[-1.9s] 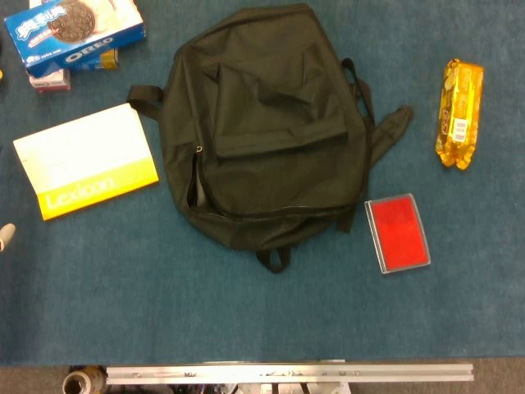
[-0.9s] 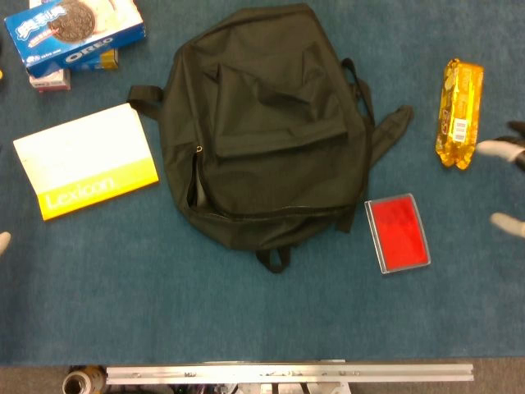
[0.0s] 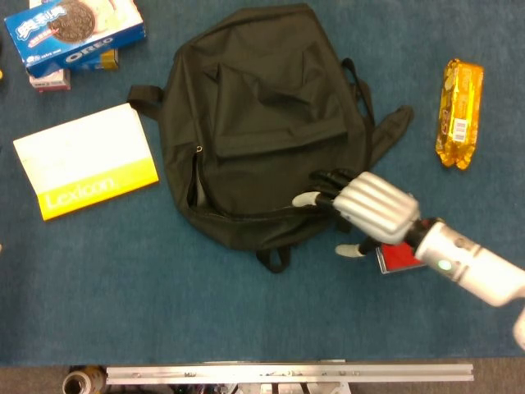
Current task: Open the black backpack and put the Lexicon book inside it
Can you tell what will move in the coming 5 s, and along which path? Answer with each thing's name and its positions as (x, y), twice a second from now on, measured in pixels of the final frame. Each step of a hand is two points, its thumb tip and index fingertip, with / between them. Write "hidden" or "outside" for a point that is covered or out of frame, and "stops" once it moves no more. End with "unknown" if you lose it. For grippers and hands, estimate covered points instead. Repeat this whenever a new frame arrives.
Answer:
white and yellow Lexicon book: (86, 161) (86, 161) (86, 161) (86, 161) (86, 161) (87, 161) (89, 161) (89, 160) (89, 155) (87, 142) (84, 130)
left robot hand: (0, 246)/(0, 174) (2, 245)/(0, 171) (17, 231)/(8, 153) (46, 221)/(41, 146) (77, 217)/(81, 147) (84, 214)/(91, 146) (86, 217)/(92, 147) (85, 211)/(89, 143) (85, 201)/(86, 146) (77, 184)/(75, 157) (67, 167)/(65, 156)
right robot hand: (337, 250)/(294, 203) (335, 263)/(293, 221) (349, 225)/(313, 168) (378, 190)/(349, 121) (405, 179)/(380, 105) (411, 184)/(386, 111) (416, 186)/(392, 114) (419, 187)/(395, 115) (423, 186)/(401, 114) (429, 186)/(407, 113) (434, 185)/(414, 110)

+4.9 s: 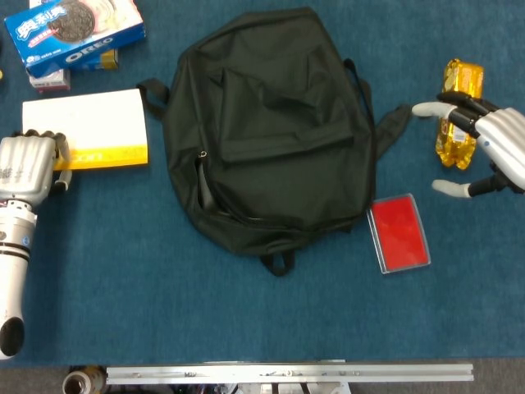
white and yellow Lexicon book: (84, 132) (84, 123) (84, 124) (85, 140) (90, 155) (95, 167) (94, 170) (92, 170) (91, 170) (91, 171) (87, 169)
left robot hand: (67, 170)/(66, 158) (64, 157)/(60, 148) (60, 161)/(55, 153) (57, 181)/(52, 172) (61, 197)/(56, 189) (64, 211)/(60, 203) (63, 212)/(58, 204) (62, 213)/(57, 205) (62, 213)/(57, 205) (62, 213)/(56, 205) (56, 211)/(51, 203)
right robot hand: (434, 184)/(413, 110) (435, 187)/(415, 112) (429, 202)/(406, 127) (413, 227)/(382, 155) (387, 226)/(352, 165) (364, 226)/(326, 174) (350, 229)/(312, 181) (343, 218)/(310, 178) (337, 208)/(314, 182) (333, 200)/(322, 193) (320, 175)/(311, 171)

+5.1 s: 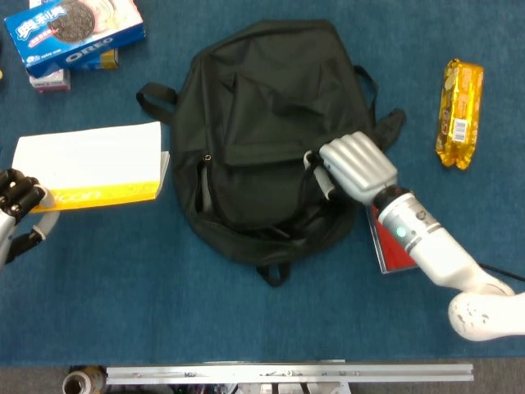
black backpack: (272, 143) (271, 143) (270, 142) (267, 141) (263, 139) stops
white and yellow Lexicon book: (86, 168) (80, 164) (108, 179) (143, 184) (184, 185) (221, 186) (242, 180) (249, 185) (256, 173) (244, 162) (246, 162)
left robot hand: (55, 211)/(50, 203) (45, 209)/(40, 202) (70, 220)/(66, 212) (105, 222)/(100, 214) (144, 219)/(140, 210) (182, 217)/(180, 207) (209, 210)/(209, 199) (223, 218)/(224, 207) (231, 204)/(232, 192) (219, 192)/(217, 181) (227, 195)/(225, 184)
right robot hand: (317, 169)/(308, 166) (328, 122)/(317, 117) (326, 89)/(316, 81) (318, 63)/(306, 52) (297, 49)/(284, 38) (288, 49)/(274, 38) (289, 53)/(274, 43) (288, 54)/(273, 43) (285, 57)/(270, 47) stops

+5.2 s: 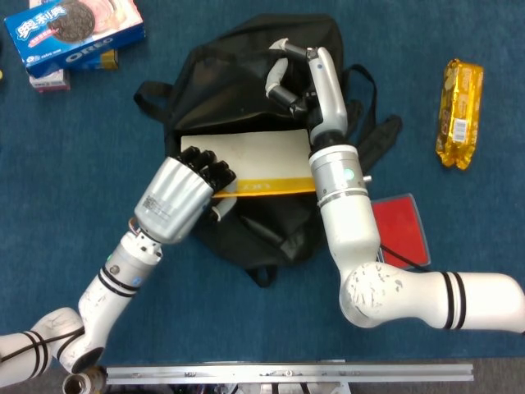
black backpack: (259, 139) (259, 138) (259, 138) (259, 139) (259, 140) (259, 140) (259, 140) (260, 140) (264, 141) (272, 143) (273, 145)
white and yellow Lexicon book: (249, 163) (257, 160) (253, 152) (249, 148) (248, 146) (253, 140) (257, 141) (258, 145) (257, 148) (263, 150) (264, 159)
left robot hand: (235, 198)/(233, 186) (248, 193)/(247, 181) (236, 182)/(234, 171) (227, 177)/(225, 166) (226, 176)/(226, 163) (235, 167)/(235, 154) (244, 168)/(247, 154) (244, 179)/(251, 150) (227, 191)/(240, 142) (183, 194)/(195, 137) (144, 179)/(150, 115)
right robot hand: (284, 60)/(270, 48) (284, 60)/(270, 48) (283, 62)/(269, 50) (283, 64)/(269, 52) (283, 64)/(269, 53) (285, 64)/(272, 52) (285, 64)/(271, 52) (289, 61)/(276, 49) (299, 54)/(286, 41) (313, 53)/(298, 41) (295, 95)/(278, 84)

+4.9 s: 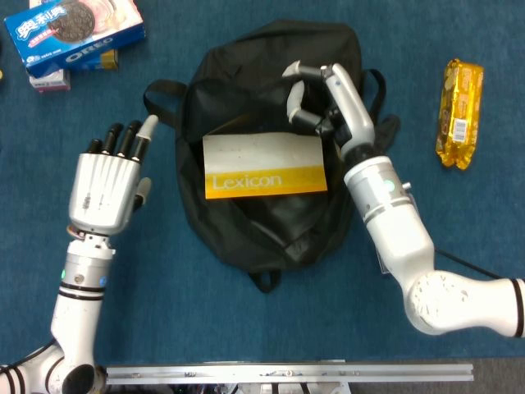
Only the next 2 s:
left robot hand: (148, 180)/(155, 117) (129, 176)/(131, 111) (122, 172)/(124, 106) (104, 173)/(99, 108) (73, 196)/(67, 141)
right robot hand: (300, 83)/(284, 75) (272, 142)/(256, 122) (294, 197)/(285, 93) (431, 125)/(425, 102) outside

